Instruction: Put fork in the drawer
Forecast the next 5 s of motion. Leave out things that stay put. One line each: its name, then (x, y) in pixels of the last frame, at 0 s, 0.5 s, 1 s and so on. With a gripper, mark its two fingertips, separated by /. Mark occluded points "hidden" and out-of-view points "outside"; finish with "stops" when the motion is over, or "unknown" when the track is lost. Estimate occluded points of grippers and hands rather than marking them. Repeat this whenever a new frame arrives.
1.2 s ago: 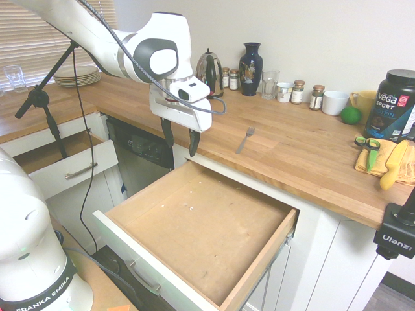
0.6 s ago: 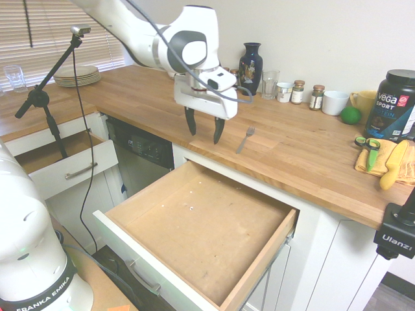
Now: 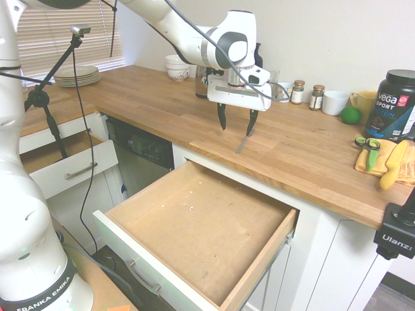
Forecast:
metal fork: (245, 139) (245, 139) (245, 139) (245, 139) (245, 139) (245, 139) (245, 139) (244, 138) (242, 134) (236, 128) (223, 137)
gripper: (250, 133)/(228, 128) (260, 134)/(239, 128) (257, 138)/(236, 133) (257, 139)/(237, 134) (257, 139)/(240, 135) (253, 138)/(244, 136) (248, 137)/(246, 137) (247, 136)/(247, 136) (250, 129)/(250, 129) (242, 118)/(242, 118) (226, 134)/(226, 134)

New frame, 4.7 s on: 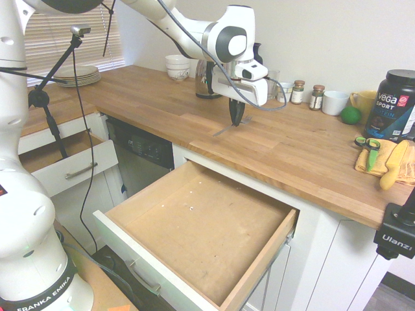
metal fork: (233, 126) (216, 144) (203, 161) (194, 176) (188, 191) (193, 206) (197, 209) (202, 210) (205, 212) (203, 217) (202, 220)
gripper: (237, 124)/(237, 124) (221, 142)/(221, 142) (206, 159)/(206, 159) (196, 175)/(196, 175) (195, 192)/(195, 192) (198, 207)/(198, 207) (211, 206)/(211, 206) (210, 209)/(210, 209) (210, 209)/(210, 209) (209, 211)/(209, 211) (211, 212)/(206, 208)

